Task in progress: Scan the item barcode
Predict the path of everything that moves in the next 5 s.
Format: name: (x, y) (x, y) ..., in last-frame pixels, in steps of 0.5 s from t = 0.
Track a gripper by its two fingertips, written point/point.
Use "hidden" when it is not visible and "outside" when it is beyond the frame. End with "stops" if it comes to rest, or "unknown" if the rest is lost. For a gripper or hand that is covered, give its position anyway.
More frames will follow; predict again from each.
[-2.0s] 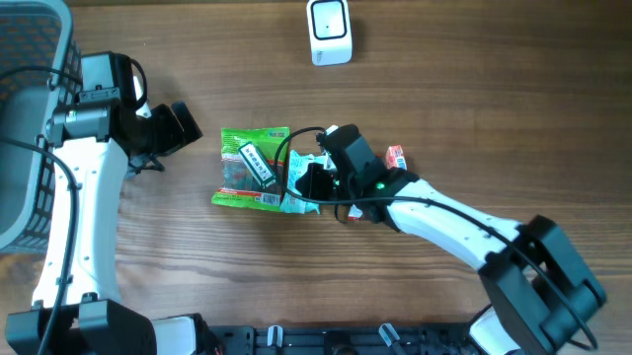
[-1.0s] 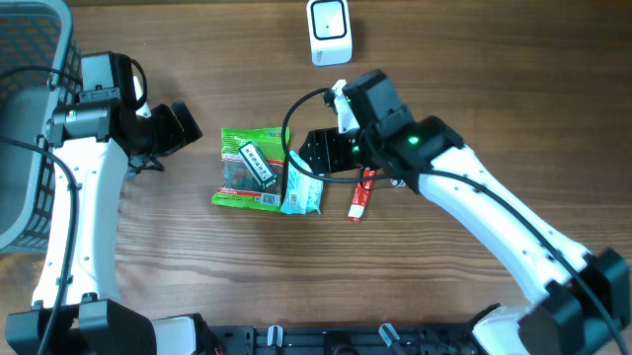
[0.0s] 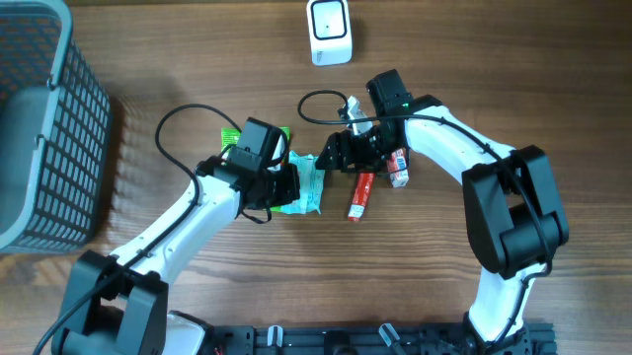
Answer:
light teal packet: (303, 183) (303, 181) (304, 181) (304, 182) (303, 182) (302, 179) (304, 160) (325, 102) (336, 47) (338, 16) hidden
robot's left gripper: (296, 191)/(296, 191) (289, 196)/(289, 196) (289, 197)/(289, 197) (289, 197)/(289, 197) (289, 197)/(289, 197) (286, 194)/(287, 194) (267, 175)/(277, 172) (173, 136)/(196, 122) (163, 145)/(204, 116) stops
robot's right gripper: (318, 166)/(341, 169) (316, 164)/(338, 167) (299, 179)/(319, 179) (295, 180)/(312, 178) (291, 186)/(308, 184) (298, 184)/(300, 184) (300, 167)/(302, 167) (330, 110)/(333, 108) (352, 66)/(355, 63) (332, 24)/(335, 20) outside

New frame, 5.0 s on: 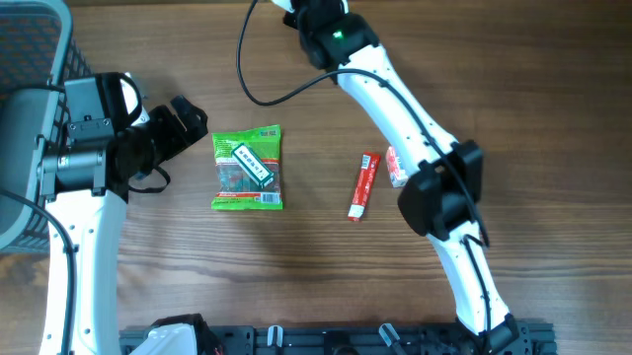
light teal packet: hidden hidden hidden hidden hidden (402, 27) (450, 128) (463, 153) stops
robot's right gripper: outside outside outside outside outside (420, 44)/(424, 41) (450, 136)/(454, 136) (450, 146)/(486, 144) (415, 130)/(443, 132) (386, 160)/(410, 158) (386, 151)/(399, 151)

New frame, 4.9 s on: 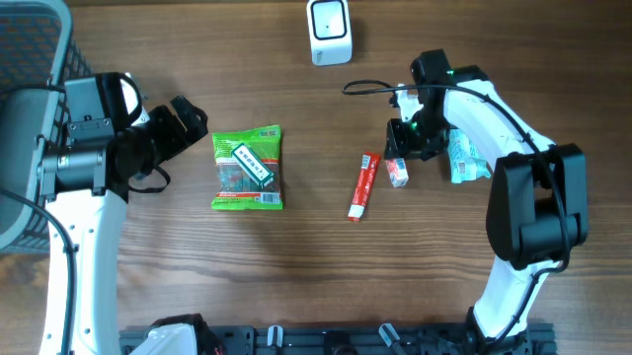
small red and white pack: (397, 166) (398, 166) (403, 161) (406, 159) stops
red stick sachet: (363, 186) (363, 186) (363, 186) (363, 186) (363, 186) (363, 186) (363, 186) (350, 187) (317, 198) (309, 200) (309, 200)
robot's right gripper: (387, 155)/(400, 155) (388, 148)/(402, 150) (398, 145)/(407, 146) (406, 140)/(416, 141) (402, 143)/(412, 143) (383, 143)/(405, 141) (363, 149)/(377, 149) (357, 186)/(358, 186) (305, 193)/(305, 193) (329, 171)/(350, 162) (384, 151)/(416, 144)

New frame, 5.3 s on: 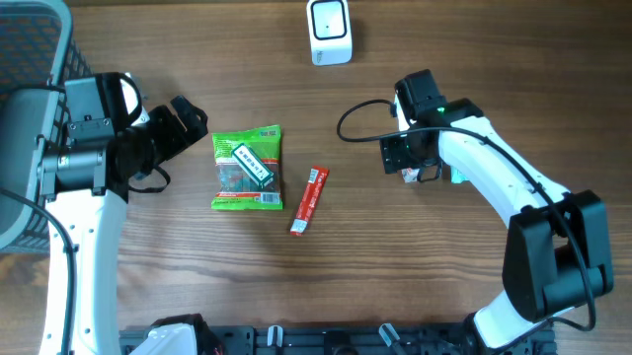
small red and white pack: (409, 162) (387, 168) (385, 168) (385, 168) (385, 167) (392, 148) (410, 100) (397, 64) (362, 36) (334, 14) hidden
robot's right gripper: (389, 161)/(421, 155) (371, 169)/(401, 164) (376, 150)/(402, 145) (386, 152)/(402, 151) (388, 169)/(402, 168) (388, 168)/(391, 168) (407, 115)/(409, 115) (421, 14)/(424, 14) (337, 4)/(339, 2) (325, 10)/(325, 8) (331, 9)/(331, 7)

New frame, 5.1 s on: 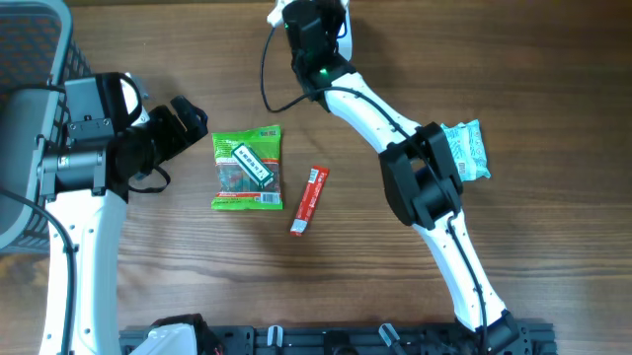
small red and white pack: hidden hidden (478, 103) (469, 139) (480, 147) stops
red stick sachet: (309, 200) (309, 200) (309, 200) (309, 200) (309, 200) (309, 200) (309, 200) (309, 200) (309, 200) (310, 194) (316, 173)
robot's right gripper: outside (381, 12)/(383, 10) (485, 105)/(487, 104) (469, 143)/(475, 144) (459, 145)/(498, 147) (346, 126)/(391, 128) (285, 202)/(309, 206) (302, 211)/(316, 216) (300, 214)/(310, 218) (303, 218)/(304, 219) (333, 200)/(334, 199)

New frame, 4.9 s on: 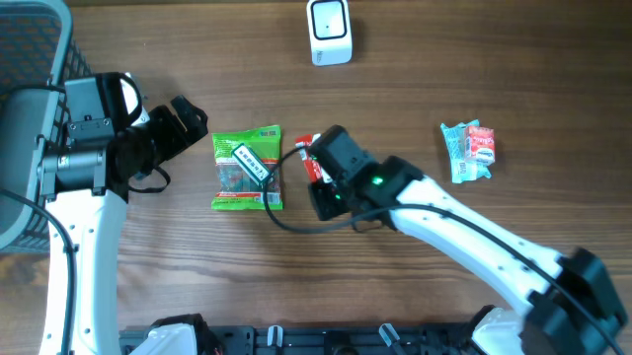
red stick sachet: (314, 171) (322, 185) (333, 195) (357, 187) (361, 185) (361, 184) (361, 185) (370, 165) (394, 102) (412, 48) (383, 35)
robot's right gripper: (323, 196)/(324, 196) (339, 197)/(339, 196) (357, 206)/(357, 205) (367, 203)/(388, 185) (376, 200)/(389, 195) (372, 207)/(384, 203) (373, 206)/(381, 204) (386, 171)/(387, 171) (417, 137)/(418, 137) (430, 59)/(431, 59) (381, 22)/(382, 21)

